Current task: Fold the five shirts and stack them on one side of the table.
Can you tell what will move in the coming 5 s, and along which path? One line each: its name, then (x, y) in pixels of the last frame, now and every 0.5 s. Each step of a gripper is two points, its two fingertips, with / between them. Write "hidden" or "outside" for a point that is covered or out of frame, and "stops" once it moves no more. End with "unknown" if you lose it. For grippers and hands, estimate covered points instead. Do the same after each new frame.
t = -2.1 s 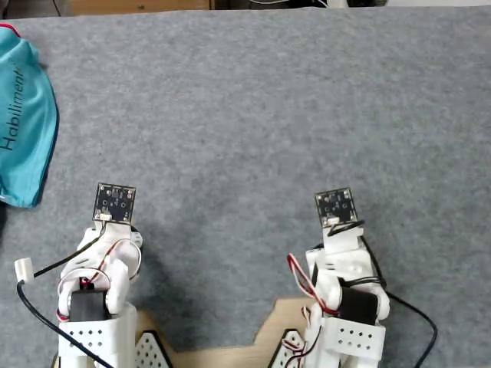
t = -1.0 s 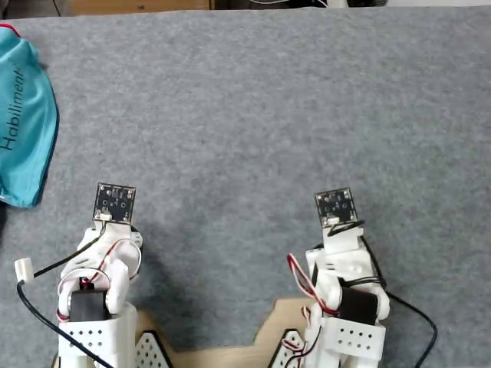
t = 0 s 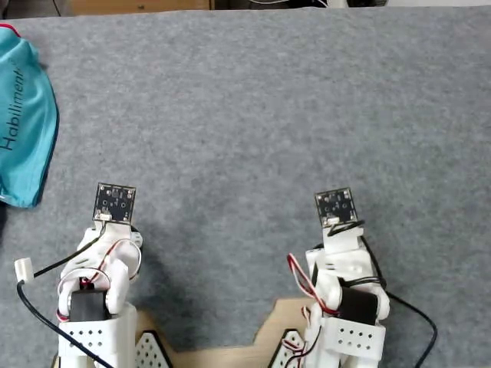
left gripper: (117, 264)/(125, 264) (118, 264)/(126, 264) (120, 264)/(127, 265) (121, 265)/(128, 266) (90, 262)/(97, 261) (42, 255)/(50, 251) outside outside outside outside outside
right gripper: (325, 265)/(333, 264) (325, 265)/(333, 264) (325, 265)/(333, 264) (325, 265)/(333, 264) (331, 253)/(338, 252) (340, 217)/(349, 217) (315, 182)/(324, 181) (248, 158)/(256, 155) (227, 154)/(235, 151) (221, 156)/(228, 153) (219, 156)/(227, 153)

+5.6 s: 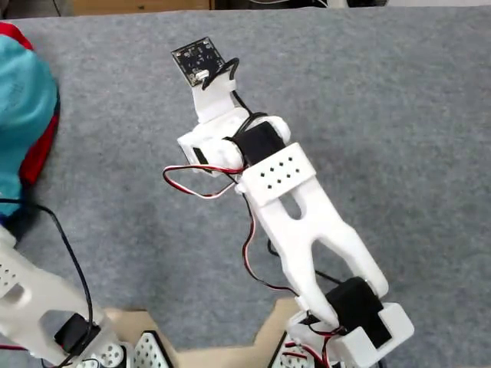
teal printed shirt: (18, 115) (17, 119) (18, 119) (18, 120) (17, 125) (17, 126) (18, 127) (31, 129) (74, 135) (138, 154) (160, 163)
red shirt: (21, 106) (21, 106) (21, 106) (21, 106) (21, 106) (21, 106) (21, 105) (21, 100) (23, 92) (23, 87) (23, 86)
dark blue shirt: (5, 212) (5, 209) (5, 209) (5, 209) (5, 209) (5, 209) (8, 208) (13, 204) (20, 197) (23, 191) (23, 190)
left gripper: outside outside outside outside outside outside outside (49, 94)/(55, 93) (153, 110)/(160, 111) (247, 154)/(254, 157) (253, 163)/(271, 168)
right gripper: (219, 156)/(227, 153) (219, 156)/(227, 153) (219, 156)/(227, 153) (220, 159)/(228, 155) (223, 167)/(231, 164) (223, 167)/(231, 164) (267, 140)/(275, 138) (331, 117)/(338, 117) (386, 108)/(394, 109) (402, 92)/(409, 94) (404, 87)/(412, 89)

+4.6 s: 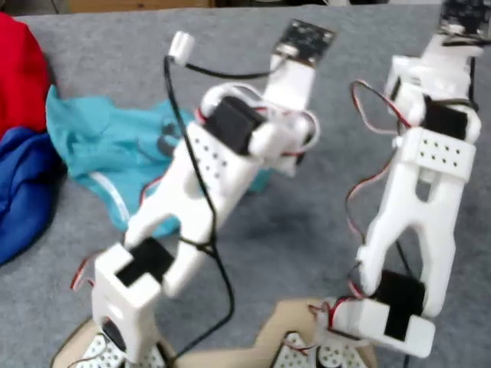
teal printed shirt: (152, 159) (161, 164) (170, 168) (178, 171) (180, 172) (179, 173) (181, 172) (198, 169) (242, 169) (269, 209) (274, 247)
left gripper: (259, 163)/(265, 166) (252, 164)/(273, 169) (203, 158)/(237, 156) (106, 144)/(152, 125) (74, 161)/(113, 147) (76, 172)/(94, 166) (83, 148)/(90, 146) (133, 114)/(141, 113) (235, 128)/(244, 130) (289, 191)/(298, 193) (253, 230)/(264, 232)
right gripper: (403, 87)/(410, 89) (404, 87)/(412, 89) (398, 87)/(406, 89) (383, 87)/(391, 89) (373, 86)/(381, 87) (372, 87)/(380, 88) (372, 87)/(380, 89) (374, 89)/(382, 90) (428, 112)/(436, 115) (465, 148)/(473, 153) (440, 176)/(448, 179)

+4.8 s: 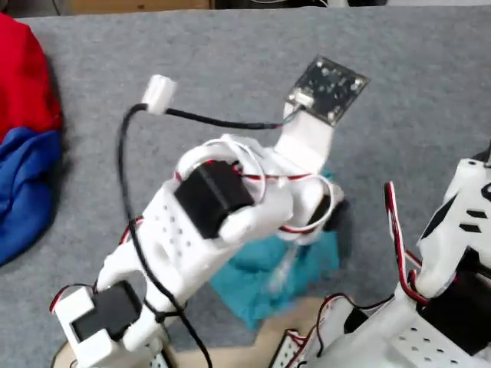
teal printed shirt: (274, 248) (273, 244) (272, 240) (272, 240) (272, 240) (272, 240) (272, 240) (272, 240) (272, 240) (273, 205) (280, 182)
left gripper: (295, 235)/(305, 238) (191, 221)/(203, 222) (86, 207)/(100, 206) (87, 230)/(99, 228) (87, 231)/(100, 229) (87, 231)/(100, 229) (87, 231)/(100, 229) (87, 231)/(100, 229) (87, 231)/(100, 229) (87, 229)/(100, 228) (87, 224)/(100, 222)
right gripper: (468, 170)/(476, 176) (397, 186)/(407, 184) (326, 202)/(338, 192) (286, 194)/(307, 184) (276, 195)/(294, 189) (280, 186)/(292, 180) (284, 172)/(300, 165) (289, 178)/(300, 173) (294, 183)/(300, 180) (295, 140)/(302, 136) (312, 149)/(318, 143)

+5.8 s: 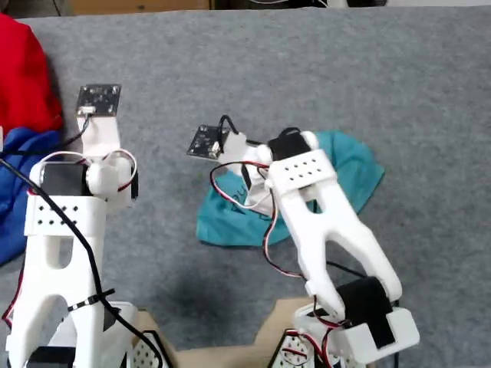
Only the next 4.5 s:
teal printed shirt: (288, 189) (288, 189) (288, 189) (288, 189) (279, 185) (252, 182) (231, 184) (219, 184) stops
left gripper: (110, 211)/(123, 211) (158, 187)/(175, 184) (222, 181)/(244, 180) (247, 189)/(260, 189) (220, 187)/(227, 188) (148, 174)/(154, 175) (120, 174)/(126, 173) (107, 162)/(113, 161) stops
right gripper: (285, 215)/(296, 192) (322, 193)/(340, 177) (375, 193)/(395, 186) (390, 204)/(412, 202) (388, 212)/(411, 211) (367, 207)/(390, 205) (336, 190)/(359, 183) (329, 199)/(350, 189) (341, 202)/(354, 196) (353, 206)/(359, 203)

